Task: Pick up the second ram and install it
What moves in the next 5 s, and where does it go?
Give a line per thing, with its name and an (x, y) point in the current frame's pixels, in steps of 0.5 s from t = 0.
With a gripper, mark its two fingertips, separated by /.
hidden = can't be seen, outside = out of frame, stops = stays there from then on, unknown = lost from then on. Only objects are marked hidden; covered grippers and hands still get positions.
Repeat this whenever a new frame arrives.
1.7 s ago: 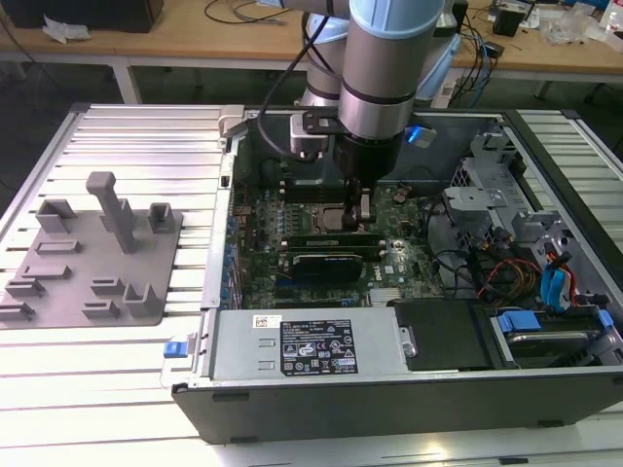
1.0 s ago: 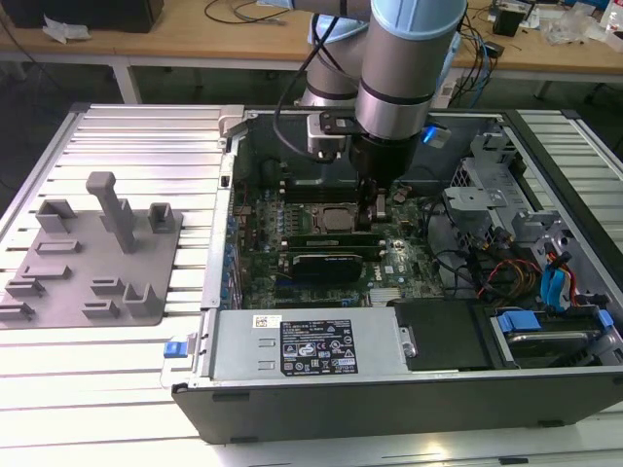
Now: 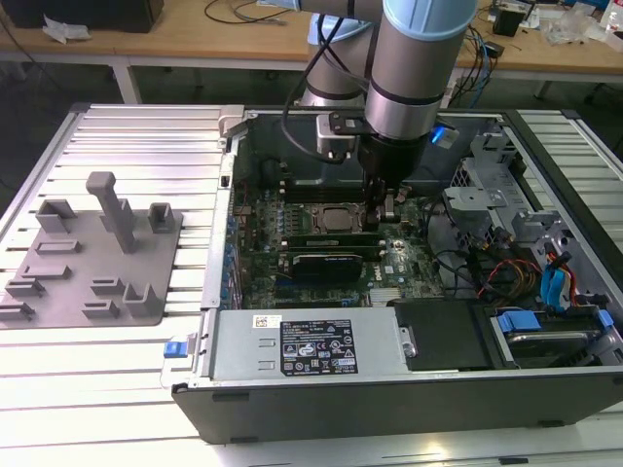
gripper: (366, 241)/(366, 241) (366, 241)/(366, 241) (370, 242)/(370, 242) (371, 243)/(371, 243) (371, 244)/(371, 244) (371, 247)/(371, 247) (371, 248)/(371, 248) (371, 246)/(371, 246) (373, 239)/(373, 239) (360, 240)/(360, 240) (347, 240)/(347, 240)

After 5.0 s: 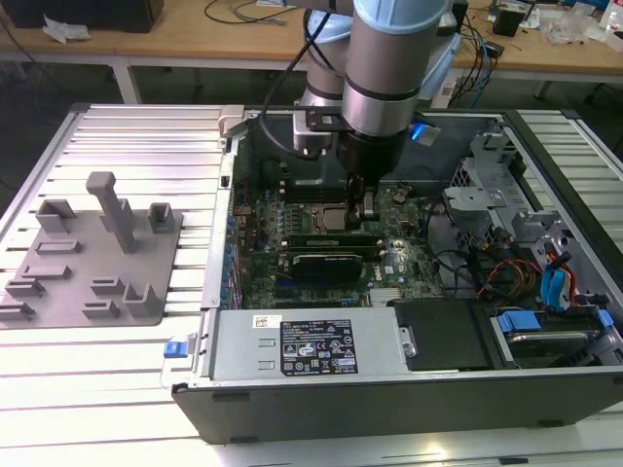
gripper: (347, 240)/(347, 240) (333, 240)/(333, 240) (320, 241)/(320, 241) (313, 241)/(313, 241) (312, 244)/(312, 244) (311, 247)/(311, 247) (311, 249)/(311, 249) (310, 250)/(310, 250) (311, 248)/(311, 248) (311, 241)/(311, 241) (323, 241)/(323, 241)

